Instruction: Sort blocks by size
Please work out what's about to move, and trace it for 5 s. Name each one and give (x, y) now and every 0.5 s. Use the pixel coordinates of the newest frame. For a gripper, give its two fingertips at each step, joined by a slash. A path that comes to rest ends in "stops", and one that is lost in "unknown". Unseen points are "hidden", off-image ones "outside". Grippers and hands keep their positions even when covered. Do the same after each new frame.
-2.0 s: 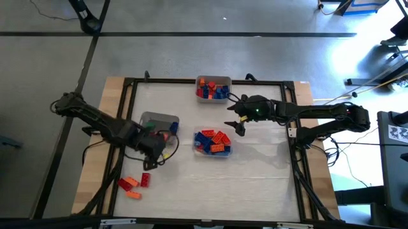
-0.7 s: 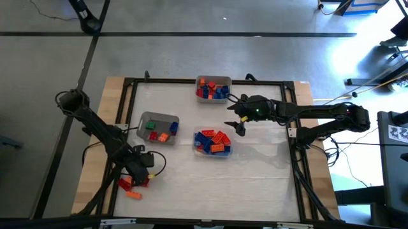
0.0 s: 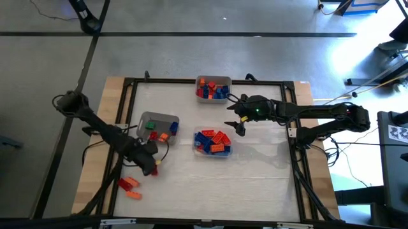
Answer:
red brick: (154, 170) (155, 170) (155, 170) (155, 170) hidden hidden (190, 140) (205, 132) (215, 133) (222, 133) (222, 133)
robot's left gripper: (149, 156)/(152, 163) (157, 157)/(158, 166) (159, 160)/(153, 167) (159, 165)/(152, 171) (159, 166)/(154, 171) (168, 161)/(165, 165) (193, 133)/(192, 139) (212, 129)/(212, 135) (214, 128)/(214, 137) (196, 127)/(196, 138) (168, 138)/(169, 148)

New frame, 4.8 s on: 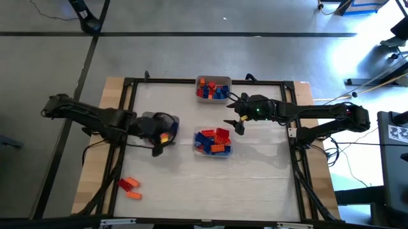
orange brick: (131, 182) (131, 182) hidden hidden hidden hidden (170, 149) (194, 127) (207, 127) (209, 131) (210, 131)
robot's left gripper: (175, 132)/(176, 142) (151, 154)/(154, 163) (140, 171)/(141, 181) (134, 179)/(134, 188) (137, 177)/(136, 185) (144, 173)/(143, 176) (173, 148)/(173, 152) (198, 124)/(199, 127) (210, 126)/(211, 130) (211, 126)/(212, 134) (197, 131)/(198, 141)

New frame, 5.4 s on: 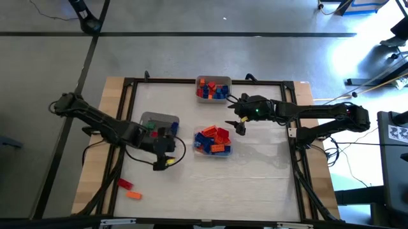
red brick: (125, 184) (125, 184) hidden hidden hidden hidden hidden (158, 149) (171, 141) (190, 128) (201, 126)
robot's left gripper: (176, 146)/(175, 156) (179, 153)/(176, 163) (150, 172)/(148, 182) (136, 181)/(134, 192) (126, 178)/(124, 188) (128, 177)/(125, 187) (132, 171)/(130, 176) (156, 150)/(156, 156) (173, 139)/(174, 145) (193, 125)/(194, 131) (205, 121)/(206, 126)

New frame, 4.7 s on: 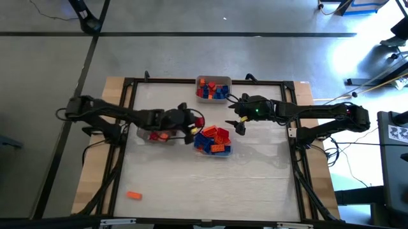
red brick: (198, 122) (203, 128) (202, 130) (202, 130) (202, 130) (202, 130) (202, 132) stops
robot's left gripper: (200, 121)/(202, 126) (206, 126)/(206, 131) (203, 126)/(204, 132) (203, 126)/(204, 132) (203, 124)/(204, 134) (199, 116)/(202, 126) (200, 121)/(203, 132) (196, 124)/(197, 136) (166, 155)/(164, 167) (150, 178)/(147, 190) (138, 193)/(136, 205)

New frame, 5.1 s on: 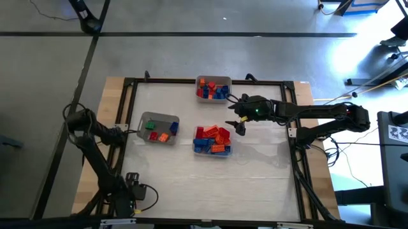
orange brick: hidden hidden (164, 165) (190, 149) (212, 136) (216, 137) stops
robot's left gripper: (137, 193)/(134, 204) (140, 193)/(139, 196) (166, 166)/(165, 170) (197, 139)/(197, 143) (216, 134)/(216, 138) (215, 131)/(216, 140) (184, 119)/(185, 125) (164, 122)/(164, 123) (161, 123)/(161, 123) stops
robot's right gripper: (226, 122)/(229, 108) (226, 122)/(229, 108) (225, 121)/(228, 108) (225, 121)/(228, 108) (225, 121)/(228, 108) (225, 121)/(228, 108) (233, 115)/(235, 104) (239, 112)/(239, 111) (243, 116)/(243, 116) (251, 117)/(252, 117) (254, 120)/(254, 120)

